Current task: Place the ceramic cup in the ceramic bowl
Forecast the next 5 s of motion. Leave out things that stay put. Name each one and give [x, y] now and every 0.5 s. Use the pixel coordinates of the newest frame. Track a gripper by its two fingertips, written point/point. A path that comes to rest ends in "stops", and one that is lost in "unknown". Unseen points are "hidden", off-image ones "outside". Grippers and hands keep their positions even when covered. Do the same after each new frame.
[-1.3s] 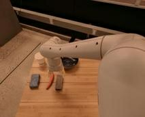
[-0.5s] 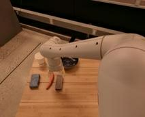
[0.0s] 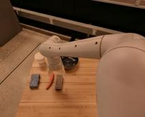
robot's right gripper: [50, 75]/[64, 74] [45, 67]/[58, 64] [39, 64]/[52, 60] [36, 60]/[48, 54] [32, 60]/[44, 54] [35, 59]/[45, 54] [35, 59]/[45, 54] [33, 60]/[42, 54] [29, 61]/[37, 54] [27, 64]/[36, 57] [26, 65]/[36, 58]

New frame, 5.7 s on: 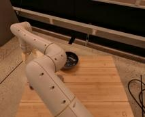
white ceramic cup: [40, 58] [40, 58] [40, 59] [40, 59] [36, 58] [29, 56] [20, 58] [26, 61] [37, 61] [52, 60] [62, 58]
robot's right gripper: [26, 65]/[36, 58] [26, 65]/[36, 58] [32, 65]/[35, 63] [34, 62]/[34, 62] [28, 59]/[28, 58] [21, 58]/[22, 57] [20, 65]/[20, 64] [22, 66]/[23, 65] [32, 66]/[33, 65] [47, 63]/[48, 62] [60, 57]/[61, 57]

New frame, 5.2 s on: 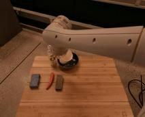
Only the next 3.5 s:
white ceramic cup: [66, 57] [70, 55] [80, 50] [76, 49] [72, 52] [70, 57] [69, 58] [69, 59]
robot's right gripper: [59, 58]/[60, 57] [64, 56]/[65, 55] [75, 51]/[76, 50] [70, 49]/[71, 49] [66, 53]/[67, 52] [64, 56]/[66, 56] [60, 59]/[70, 56] [60, 59]/[71, 56]

